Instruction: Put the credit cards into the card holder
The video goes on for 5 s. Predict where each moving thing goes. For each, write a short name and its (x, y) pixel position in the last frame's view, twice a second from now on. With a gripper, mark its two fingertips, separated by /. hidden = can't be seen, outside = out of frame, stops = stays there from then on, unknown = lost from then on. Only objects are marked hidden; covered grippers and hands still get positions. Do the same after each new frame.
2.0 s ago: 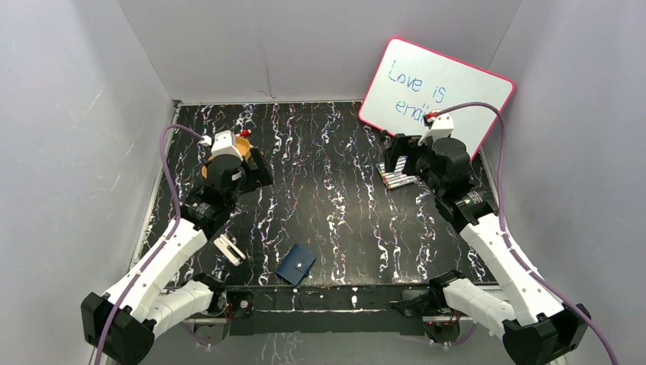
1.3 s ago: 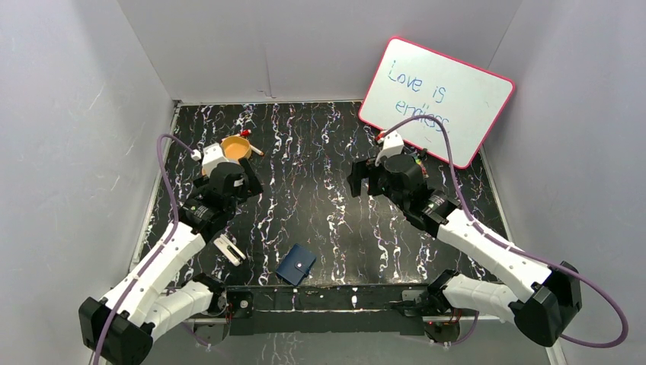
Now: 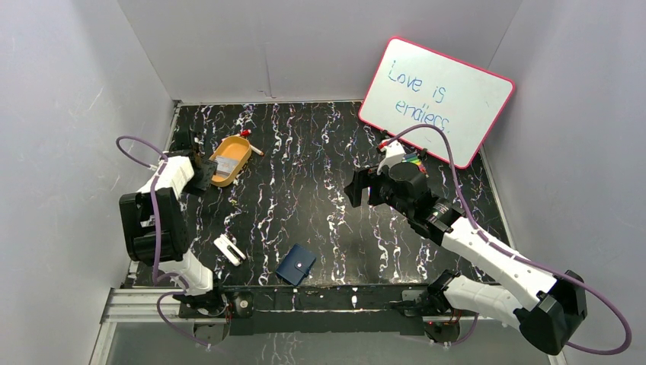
orange oval tray: (230, 160) (229, 161) (227, 163) (246, 172) (276, 175) (308, 173) (340, 170) stops
silver credit card: (226, 166) (225, 167) (222, 171) (240, 179) (269, 179) (300, 174) (331, 169) stops
robot's left gripper: (205, 193)/(212, 176) (209, 190)/(212, 182) (212, 189)/(212, 187) (219, 199)/(220, 198) (255, 177)/(256, 176) (297, 174)/(299, 173) (307, 169)/(316, 169) (283, 161)/(307, 158) (267, 227)/(286, 222) (266, 234)/(284, 226) (266, 233)/(283, 225)
robot's right gripper: (346, 188)/(371, 181) (347, 187)/(373, 180) (348, 187)/(374, 180) (349, 188)/(376, 181) (360, 189)/(388, 182) (372, 193)/(401, 187) (375, 195)/(405, 189) (351, 208)/(374, 199) (316, 252)/(333, 250) (308, 254)/(318, 256) (311, 257)/(315, 258)

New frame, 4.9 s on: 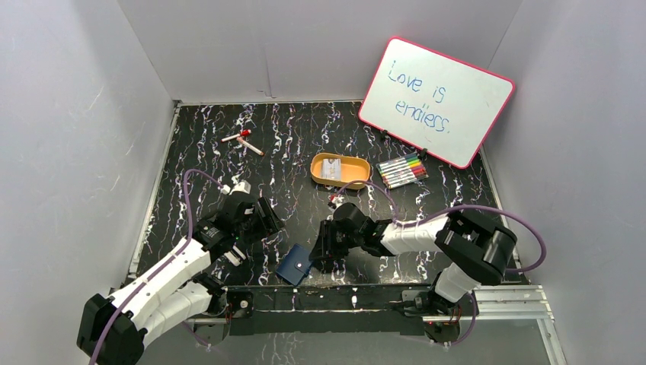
blue card holder: (296, 264) (300, 260) (306, 253) stops
robot's left gripper: (266, 233)/(283, 225) (266, 233)/(283, 225) (278, 241)/(293, 234) (282, 244)/(293, 238) (287, 251)/(298, 245) (289, 250)/(299, 245) (285, 238)/(291, 234) (291, 241)/(292, 240) stops
robot's right gripper: (310, 257)/(316, 258) (316, 245)/(316, 245) (322, 220)/(323, 220) (315, 249)/(325, 246) (312, 248)/(322, 247) (302, 227)/(310, 226) (303, 238)/(313, 233) (297, 242)/(309, 236) (297, 245)/(309, 239) (302, 246)/(308, 241) (305, 243)/(305, 243)

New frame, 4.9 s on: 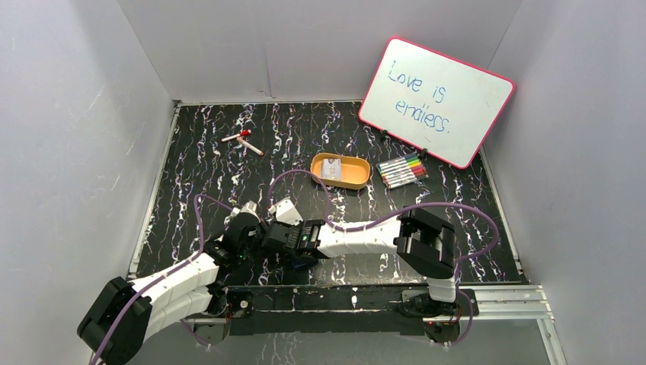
blue card holder: (303, 249) (312, 248) (318, 247) (314, 247) (311, 247) (312, 248) (318, 249) (322, 247) (320, 248) (320, 248) (327, 249)
robot's left gripper: (289, 242)/(290, 242) (288, 243)/(289, 242) (285, 244)/(290, 241) (301, 237)/(304, 234) (305, 237)/(307, 236) (304, 240)/(304, 239) (301, 237)/(308, 231) (296, 239)/(310, 231) (297, 241)/(311, 232) (300, 243)/(313, 235) (307, 242)/(314, 238)
robot's right gripper: (304, 243)/(304, 243) (309, 241)/(309, 241) (321, 240)/(321, 240) (316, 240)/(316, 240) (311, 241)/(311, 241) (314, 241)/(314, 241) (332, 237)/(332, 237) (328, 233)/(328, 233) (324, 235)/(324, 235) (328, 234)/(328, 234) (354, 244)/(354, 244)

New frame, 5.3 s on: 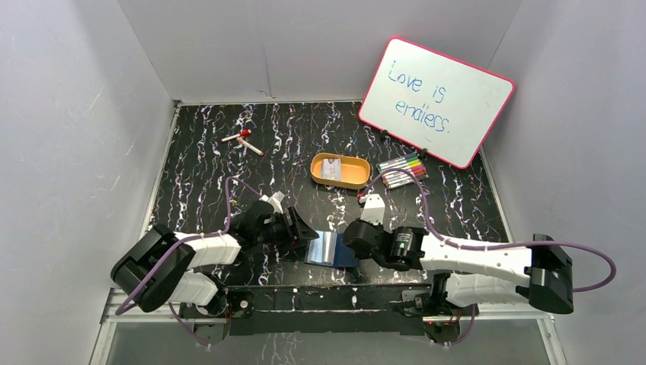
robot's left gripper: (306, 242)/(317, 235) (301, 241)/(312, 235) (309, 241)/(317, 236) (315, 242)/(320, 240) (312, 242)/(317, 240) (307, 241)/(317, 236) (306, 243)/(316, 239) (311, 244)/(320, 240) (319, 241)/(322, 240) stops
robot's right gripper: (356, 244)/(356, 244) (341, 236)/(341, 236) (346, 238)/(346, 238) (351, 241)/(365, 240) (317, 243)/(329, 240) (329, 250)/(344, 249) (337, 246)/(343, 246) (338, 245)/(343, 245) (339, 245)/(344, 245) (341, 246)/(346, 246) (339, 232)/(355, 232)

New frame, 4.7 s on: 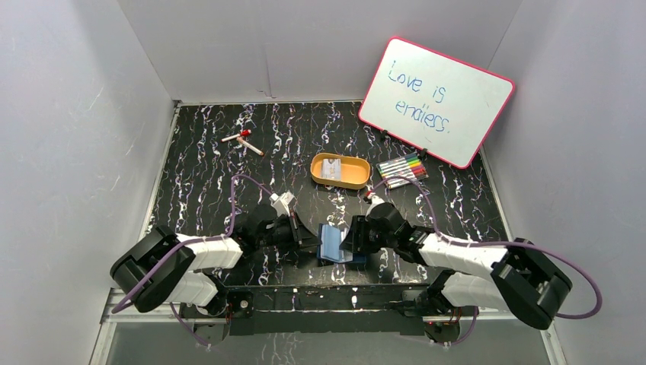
blue card holder: (342, 245) (338, 240) (337, 239) (336, 238) (334, 238) (333, 238) (332, 238) (331, 238) (329, 237) stops
robot's left gripper: (321, 241)/(321, 241) (315, 237)/(316, 237) (313, 237)/(314, 237) (313, 237)/(314, 236) (311, 236)/(312, 236) (310, 237)/(311, 236) (308, 238)/(309, 237) (305, 240)/(306, 239) (301, 239)/(303, 239) stops
robot's right gripper: (340, 246)/(351, 246) (327, 230)/(344, 228) (314, 235)/(331, 232) (321, 235)/(330, 233) (334, 232)/(347, 230) (324, 229)/(339, 226) (342, 232)/(353, 232) (344, 232)/(354, 233) (329, 237)/(338, 236) (337, 239)/(346, 239) (343, 236)/(349, 237)

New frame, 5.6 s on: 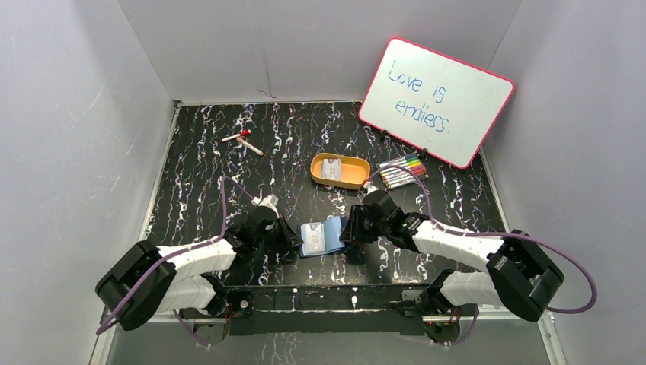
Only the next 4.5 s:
robot's left gripper: (300, 241)/(302, 240) (300, 241)/(302, 240) (301, 241)/(302, 240) (301, 241)/(302, 240) (301, 239)/(302, 239) (291, 226)/(308, 223) (310, 236)/(326, 236) (317, 239)/(320, 239) stops
robot's right gripper: (340, 237)/(346, 237) (343, 236)/(348, 237) (339, 239)/(345, 239) (333, 240)/(339, 241) (331, 240)/(331, 240) (332, 239)/(332, 239) (331, 238)/(331, 238) (331, 238)/(331, 238) (331, 234)/(342, 235) (324, 227)/(333, 226)

